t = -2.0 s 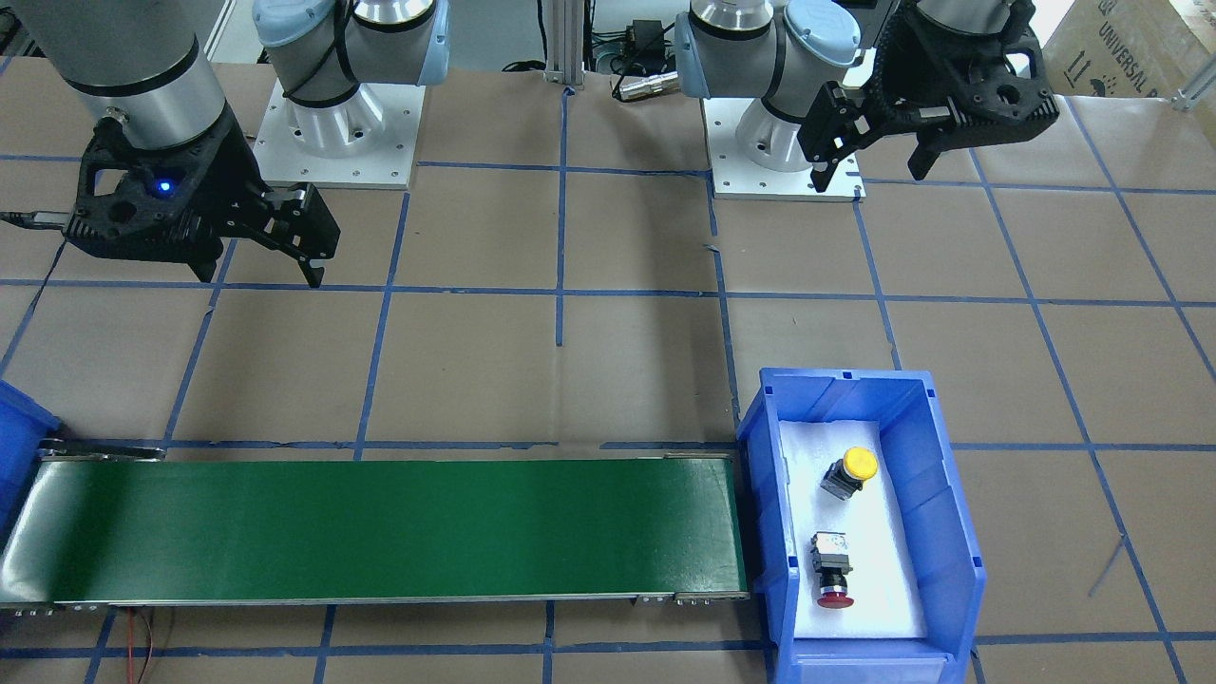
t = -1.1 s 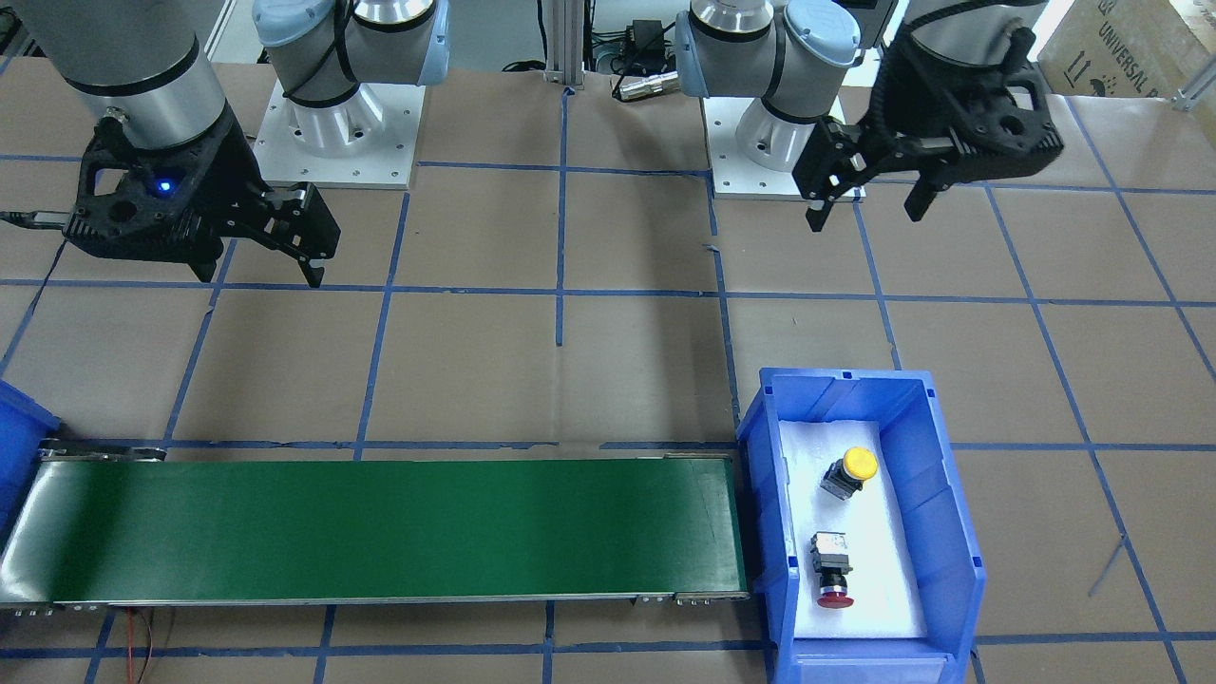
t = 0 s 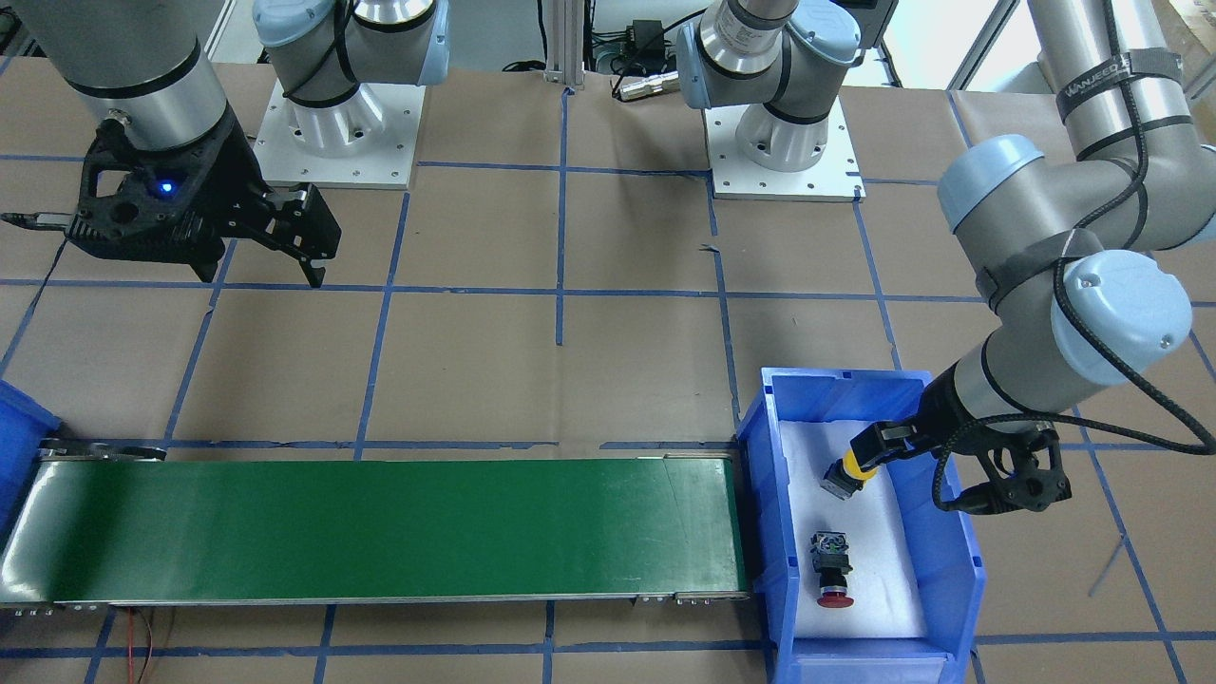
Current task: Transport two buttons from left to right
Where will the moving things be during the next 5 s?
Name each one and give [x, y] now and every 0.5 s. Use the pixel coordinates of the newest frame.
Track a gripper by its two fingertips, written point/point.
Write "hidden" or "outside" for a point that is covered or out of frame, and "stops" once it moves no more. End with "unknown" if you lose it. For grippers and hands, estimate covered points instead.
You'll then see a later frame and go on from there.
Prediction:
yellow push button: [849, 473] [849, 473] [849, 473] [849, 473] [851, 472] [870, 463] [883, 450] [846, 417] [720, 473] [690, 502] [676, 528]
robot's left gripper: [926, 450]/[861, 462] [904, 447]/[839, 459] [890, 451]/[826, 462] [889, 463]/[824, 473] [882, 462]/[822, 472] [870, 464]/[839, 469] [907, 436]/[873, 442] [865, 400]/[827, 409] [734, 442]/[697, 451] [701, 502]/[666, 511] [692, 514]/[658, 523]
robot's right gripper: [316, 280]/[215, 275] [316, 280]/[215, 275] [315, 280]/[215, 275] [311, 283]/[210, 279] [303, 291]/[200, 285] [310, 292]/[208, 285] [315, 264]/[214, 258] [315, 254]/[212, 248] [317, 270]/[213, 266] stops

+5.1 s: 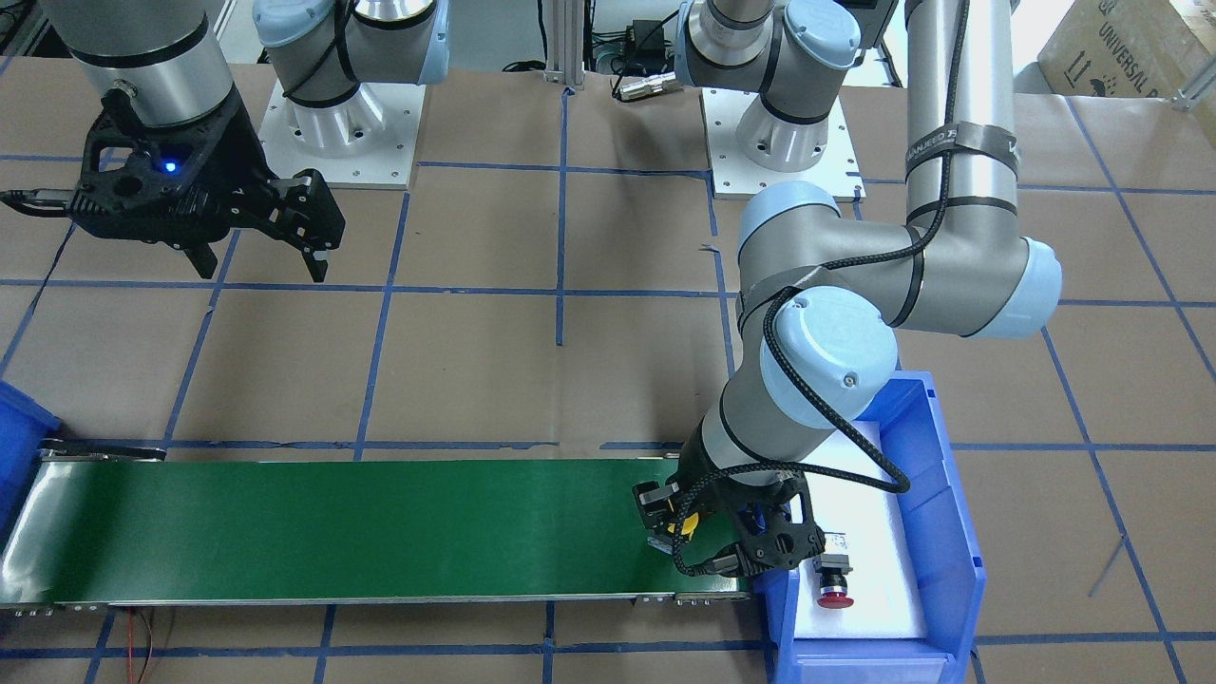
yellow push button: [675, 530] [662, 530] [649, 530] [636, 530] [624, 529] [611, 529] [600, 529] [588, 530] [576, 530] [565, 530] [553, 530]
robot's left gripper: [692, 515]/[658, 524] [701, 514]/[649, 528] [732, 500]/[652, 518] [877, 510]/[795, 524] [910, 533]/[834, 543] [892, 555]/[830, 561] [874, 553]/[822, 558] [869, 554]/[819, 561] [866, 556]/[815, 562] [862, 559]/[812, 565] [855, 560]/[812, 566]

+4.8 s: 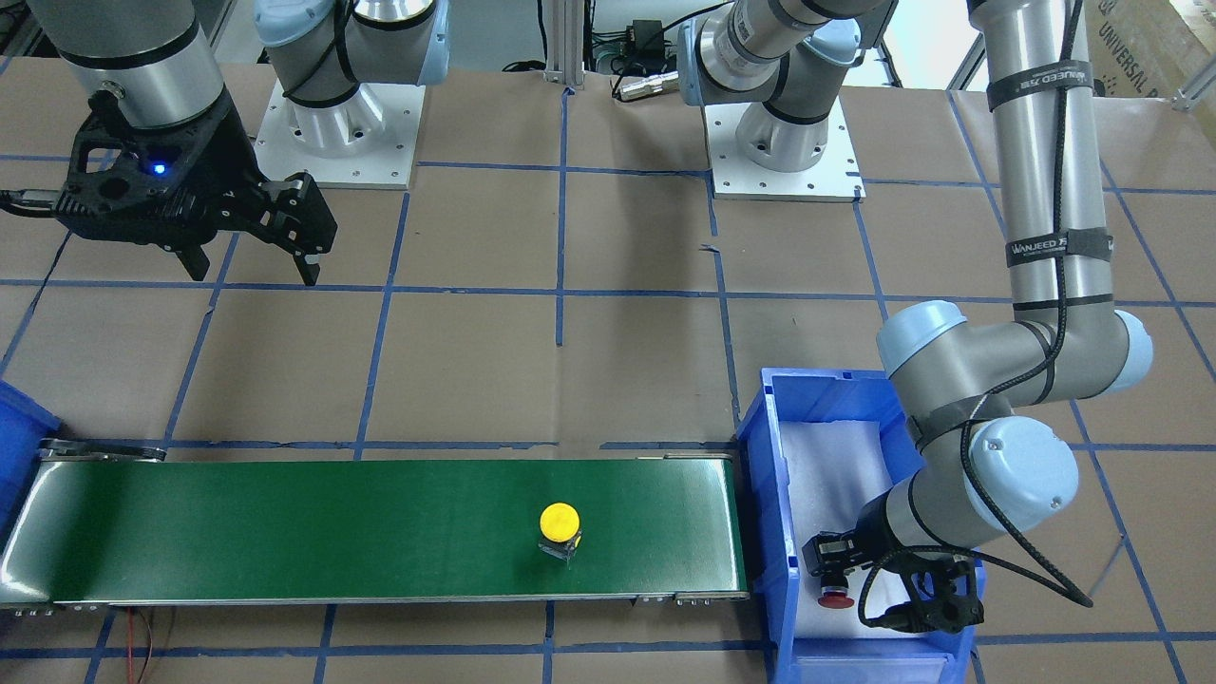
yellow push button: [559, 530] [546, 531] [534, 531] [522, 532] [508, 532] [495, 532] [482, 532] [469, 532] [456, 532] [443, 532] [431, 532]
red push button: [832, 570] [853, 555] [873, 540] [889, 525] [891, 507] [830, 506] [734, 518] [678, 527] [655, 528] [645, 525] [634, 523]
robot's left gripper: [859, 560]/[811, 566] [851, 563]/[820, 568] [874, 550]/[842, 555] [906, 507]/[870, 513] [915, 488]/[879, 495] [853, 487]/[816, 496] [743, 506]/[706, 513] [686, 518]/[652, 524] [679, 511]/[644, 518] [718, 504]/[640, 514] [869, 422]/[780, 424]

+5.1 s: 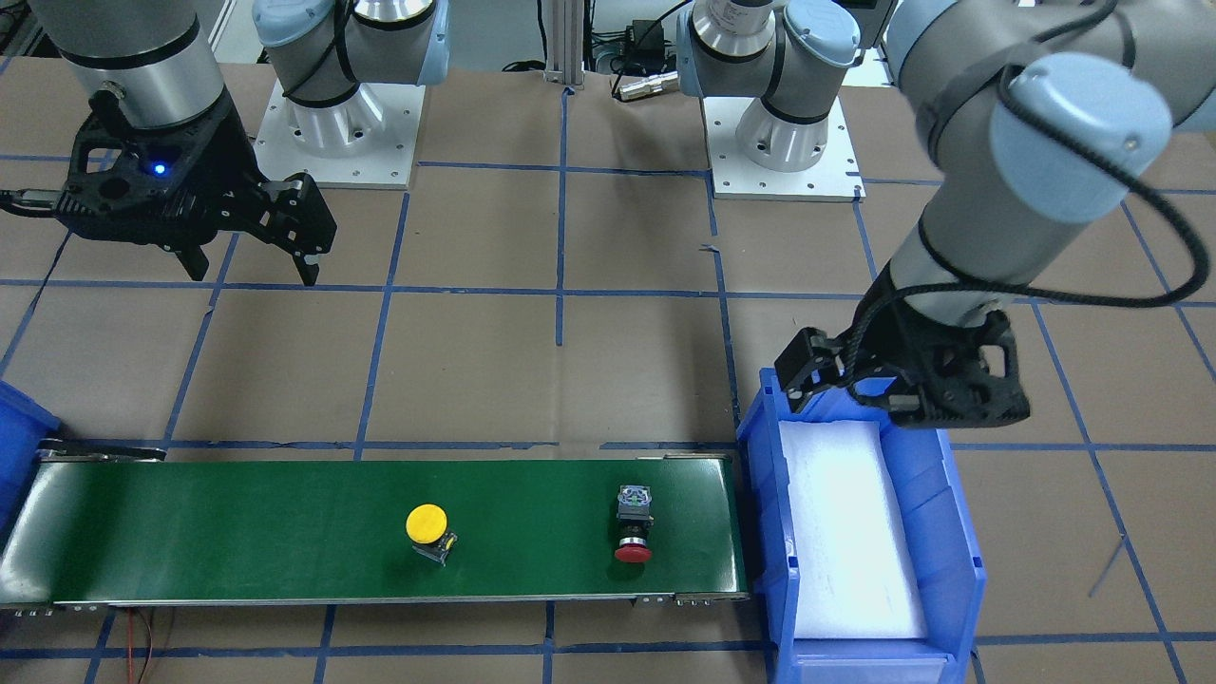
yellow push button: [429, 532] [417, 532] [404, 532] [389, 532] [375, 532] [360, 532] [346, 532] [332, 532] [318, 533] [304, 534] [290, 534]
red push button: [633, 523] [621, 523] [609, 523] [596, 524] [582, 524] [569, 524] [556, 524] [543, 524] [529, 524] [515, 524] [503, 524]
robot's left gripper: [881, 406]/[791, 408] [953, 295]/[857, 302] [986, 274]/[888, 279] [975, 261]/[877, 257] [958, 266]/[863, 260] [954, 266]/[859, 260] [951, 266]/[856, 260] [913, 260]/[815, 252] [914, 263]/[815, 256] [932, 272]/[836, 266] [936, 274]/[840, 269]
robot's right gripper: [309, 279]/[206, 274] [309, 279]/[206, 274] [307, 279]/[204, 274] [275, 302]/[168, 296] [150, 393]/[40, 379] [144, 491]/[45, 481] [189, 476]/[91, 498] [189, 466]/[91, 500] [188, 466]/[90, 497] [170, 487]/[69, 499] [152, 519]/[53, 515]

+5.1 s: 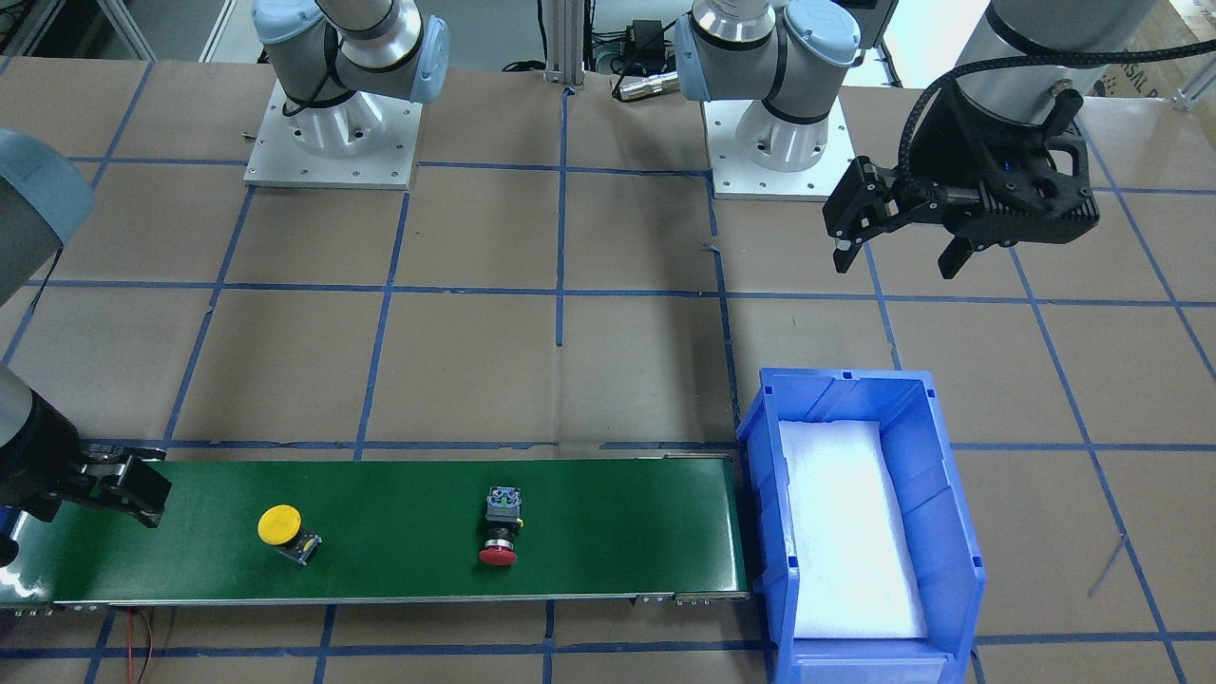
yellow push button: [289, 534] [273, 535] [257, 536] [241, 538] [229, 536] [91, 538] hidden hidden hidden hidden hidden
red push button: [502, 524] [488, 525] [474, 526] [461, 526] [447, 526] [435, 526] [421, 526] [407, 526] [395, 526] [382, 526] [368, 526]
robot's right gripper: [152, 521]/[54, 515] [221, 528]/[128, 518] [289, 534]/[201, 525] [292, 539]/[211, 532] [250, 535]/[204, 530] [143, 541]/[99, 536] outside outside outside outside outside

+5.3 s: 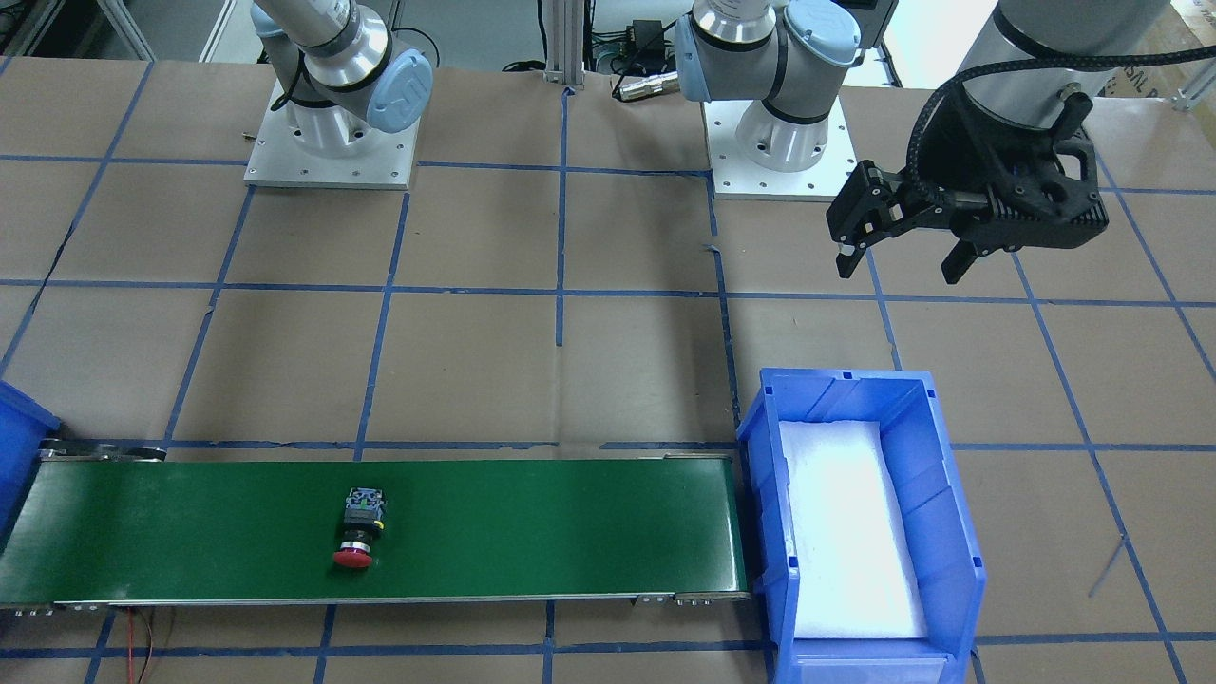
red push button: [359, 526] [347, 526] [334, 527] [322, 528] [309, 528] [295, 528] [282, 528] [268, 529] [255, 530] [243, 531] [233, 532]
robot's right gripper: outside [16, 489]/outside [150, 495]/[49, 510] [196, 501]/[98, 516] [203, 503]/[107, 518] [206, 503]/[111, 517] [198, 507]/[104, 516] [216, 514]/[126, 514] [274, 515]/[188, 516] [281, 522]/[201, 523] [259, 527]/[223, 527]

